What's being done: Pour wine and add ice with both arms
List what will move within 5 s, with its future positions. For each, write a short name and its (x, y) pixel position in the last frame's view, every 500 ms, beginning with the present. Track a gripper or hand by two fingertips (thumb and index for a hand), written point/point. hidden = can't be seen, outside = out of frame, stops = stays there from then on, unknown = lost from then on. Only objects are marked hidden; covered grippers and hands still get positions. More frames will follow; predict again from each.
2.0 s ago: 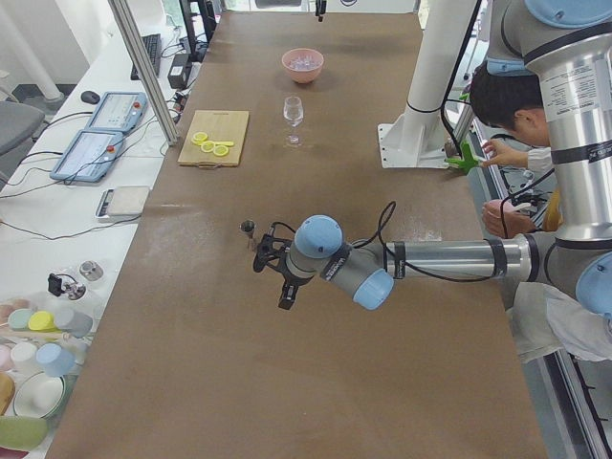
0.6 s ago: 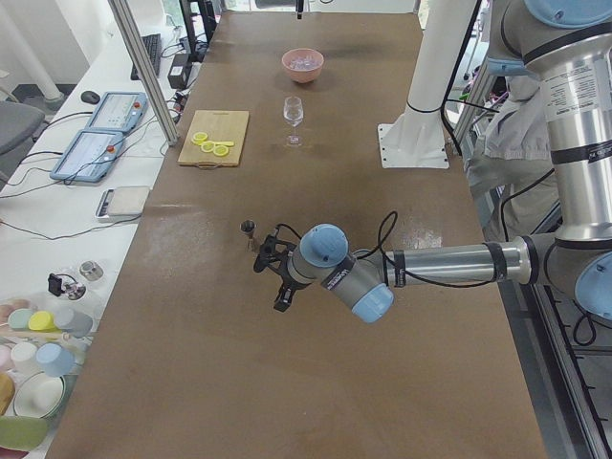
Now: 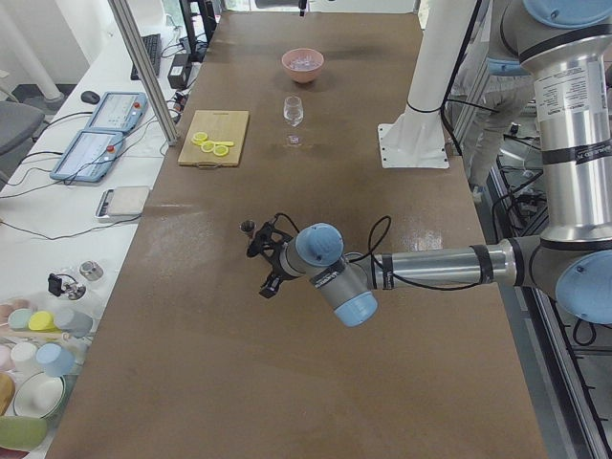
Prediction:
robot's left gripper: (265, 288)/(282, 261) (241, 282)/(262, 260) (244, 268)/(266, 251) (246, 251)/(269, 238) (245, 247)/(268, 234) (244, 249)/(265, 234) (247, 247)/(267, 232) (243, 242)/(263, 227) (240, 243)/(259, 229) (241, 241)/(257, 228) (247, 238)/(253, 232)

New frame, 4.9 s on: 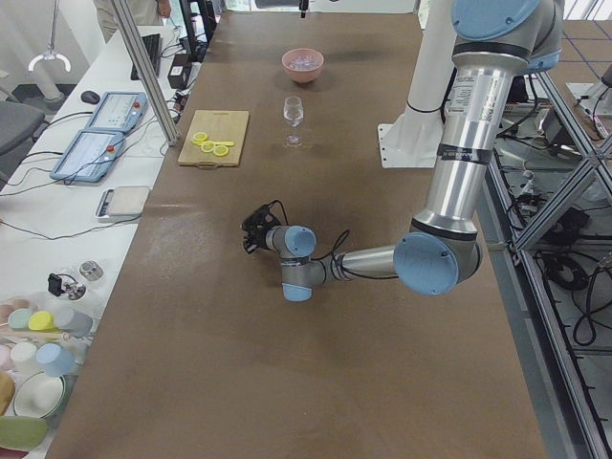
steel jigger: (249, 235) (248, 223) (247, 211) (246, 187) (246, 156) (253, 141) (261, 128) (269, 118) (276, 112) (276, 106) (273, 103)
green-handled reacher tool: (53, 33) (69, 76) (86, 118) (93, 133) stops
hand on the left: outside outside (110, 72)/(108, 80) (100, 76)/(98, 85) (86, 83)/(83, 91) (91, 86)/(90, 93) (97, 88)/(98, 93) stops
hand on the right: (161, 14)/(166, 17) (133, 12)/(138, 14) (105, 10)/(109, 11) (99, 14)/(104, 15) (105, 20)/(111, 23) (110, 30)/(118, 31) (115, 40)/(124, 39) (117, 44)/(126, 42) (117, 44)/(126, 42) (117, 44)/(126, 42) (124, 44)/(134, 42)
robot's left gripper: (245, 239)/(254, 231) (249, 233)/(254, 229) (248, 212)/(252, 208) (241, 194)/(246, 191) (245, 161)/(250, 158) (251, 136)/(256, 133) (258, 128)/(264, 126) (268, 116)/(273, 115) (273, 112)/(278, 113) (272, 105)/(276, 107) (266, 101)/(270, 104)

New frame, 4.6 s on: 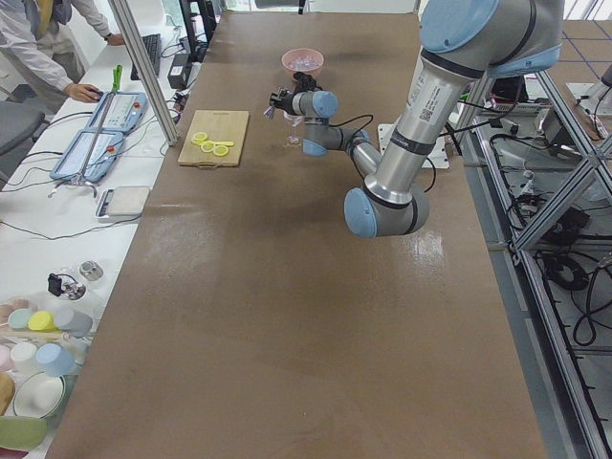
steel jigger: (275, 104) (273, 102) (270, 100) (268, 98) (269, 97) (269, 96) (268, 96) (267, 96) (266, 97) (257, 129) (249, 167)
hand on the right: (117, 44)/(126, 42) (127, 44)/(136, 42) (138, 45)/(147, 42) (147, 45)/(156, 42) (147, 45)/(155, 42) (139, 46)/(147, 46) (124, 50)/(130, 54) (124, 54)/(131, 59) stops
robot's left gripper: (270, 103)/(275, 105) (265, 101)/(269, 104) (263, 100)/(266, 104) (263, 97)/(265, 102) (265, 95)/(267, 100) (265, 94)/(267, 99) (264, 92)/(265, 98) (264, 90)/(266, 95) (262, 92)/(263, 98) (251, 130)/(255, 133) (245, 173)/(249, 172)

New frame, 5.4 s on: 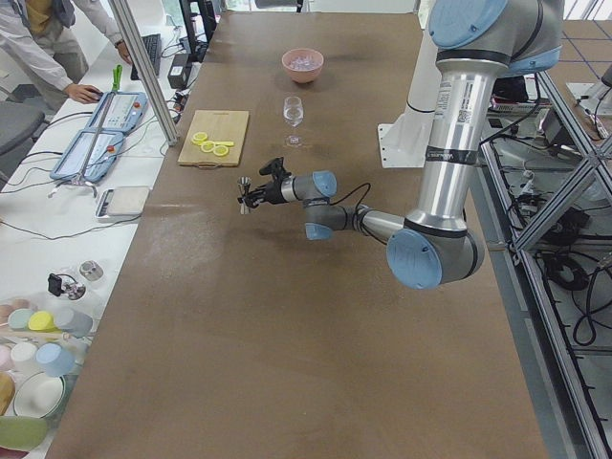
steel jigger: (244, 195) (231, 221) (222, 242) (225, 246) (228, 249) stops
hand on the right: (124, 58)/(131, 63) (114, 61)/(126, 61) (107, 62)/(121, 60) stops
robot's left gripper: (238, 200)/(242, 197) (228, 237)/(230, 233) (223, 248)/(225, 243) (224, 255)/(226, 247) (226, 262)/(233, 239) (238, 269)/(245, 245) (256, 271)/(264, 245) (242, 294)/(252, 265) (226, 325)/(241, 295) stops
robot's right gripper: (298, 17)/(299, 12) (298, 21)/(299, 16) (297, 24)/(298, 18) (296, 26)/(296, 20) (295, 28)/(295, 23) (294, 30)/(294, 24) (293, 31)/(293, 25) (291, 30)/(291, 24) (295, 41)/(294, 34) (304, 55)/(303, 48) (306, 64)/(304, 57)

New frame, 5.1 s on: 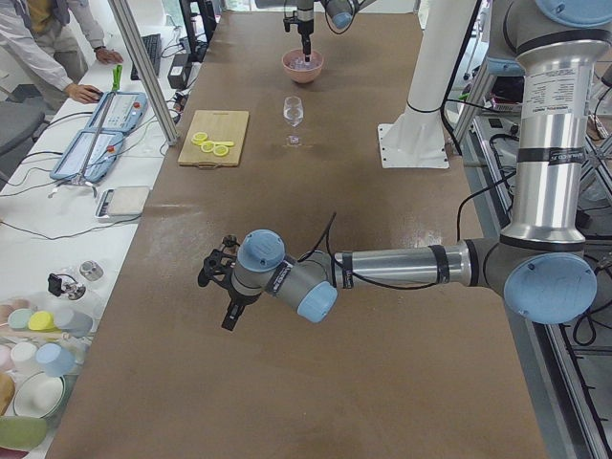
clear ice cube: (307, 63) (307, 63) (306, 60) (302, 60) (291, 63) (288, 76) (288, 93) (290, 102) (292, 112) (294, 119) (294, 119)
hand on the left: (98, 90)/(100, 96) (98, 90)/(100, 96) (98, 90)/(100, 96) (98, 90)/(100, 96) (98, 90)/(100, 96) (92, 86)/(92, 94) (83, 79)/(83, 88) (84, 60)/(84, 68) (85, 42)/(86, 48) (103, 25)/(104, 31) (160, 14)/(159, 21)
hand on the right: (108, 62)/(122, 60) (108, 62)/(122, 60) (114, 55)/(124, 57) (124, 49)/(132, 52) (141, 46)/(149, 45) (117, 39)/(124, 39) (81, 32)/(88, 34) (85, 28)/(91, 30) (88, 24)/(94, 26) (91, 21)/(97, 23) outside
robot's left gripper: (229, 322)/(244, 292) (229, 322)/(244, 292) (230, 322)/(245, 292) (230, 325)/(245, 294) (226, 332)/(240, 300) (225, 333)/(239, 301) (225, 332)/(239, 300) (224, 332)/(238, 299) (222, 328)/(235, 297) (214, 314)/(225, 282) (222, 319)/(233, 287)
robot's right gripper: (307, 65)/(304, 57) (308, 68)/(306, 61) (308, 67)/(307, 65) (299, 56)/(299, 54) (286, 59)/(286, 58) (290, 84)/(291, 82) (289, 94)/(290, 92) (290, 95)/(292, 92) (288, 85)/(291, 78) (281, 58)/(281, 50) (286, 33)/(283, 25)

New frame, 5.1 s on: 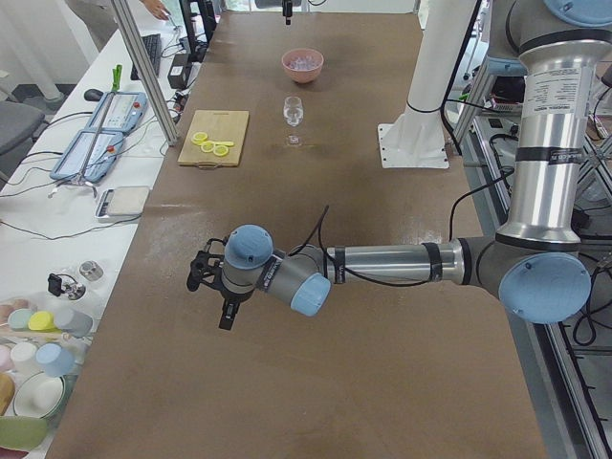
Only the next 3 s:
robot's left gripper: (226, 321)/(236, 289) (251, 325)/(260, 292) (255, 322)/(264, 289) (253, 319)/(260, 287) (256, 326)/(267, 295) (249, 320)/(262, 290) (247, 320)/(260, 290)
robot's right gripper: (288, 29)/(285, 22) (306, 14)/(302, 7) (313, 12)/(310, 6) stops

